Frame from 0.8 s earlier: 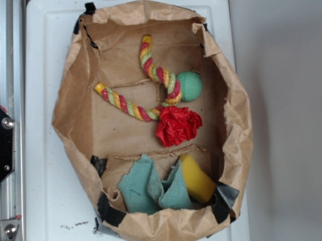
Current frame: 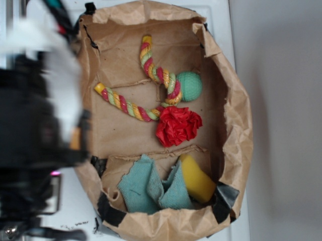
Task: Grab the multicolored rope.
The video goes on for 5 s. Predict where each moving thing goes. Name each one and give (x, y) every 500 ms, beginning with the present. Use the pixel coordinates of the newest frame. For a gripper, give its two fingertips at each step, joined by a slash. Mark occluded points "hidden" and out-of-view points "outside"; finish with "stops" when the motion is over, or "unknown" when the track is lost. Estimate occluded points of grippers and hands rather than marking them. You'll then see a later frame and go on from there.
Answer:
red crumpled paper: (178, 126) (178, 126) (178, 126) (178, 126) (178, 126) (178, 126) (178, 127) (177, 129) (177, 131) (182, 129) (190, 121)
robot's right gripper: (111, 101)/(105, 170) (183, 88)/(155, 141) (183, 88)/(155, 141) (200, 81)/(170, 128) (215, 70)/(185, 113) (207, 48)/(179, 89) (200, 42)/(173, 82) (190, 62)/(164, 99) (188, 65)/(163, 102) (203, 50)/(183, 92) (205, 52)/(191, 83)

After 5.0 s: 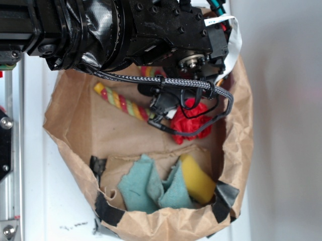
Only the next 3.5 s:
multicolored rope: (148, 89) (148, 89) (148, 90) (148, 90) (148, 90) (155, 89) (170, 73) (164, 49)
red crumpled paper: (190, 121) (190, 123) (189, 124) (189, 126) (189, 127) (193, 127) (192, 124) (172, 121)
green ball: hidden hidden hidden (189, 89) (189, 91) (191, 93) (197, 93) (189, 94)
robot's right gripper: (205, 52)/(191, 83) (204, 48)/(185, 86) (199, 46)/(178, 86) (191, 55)/(172, 89) (186, 62)/(176, 80) (188, 56)/(181, 77) (180, 7)/(189, 35) (164, 11)/(176, 42)

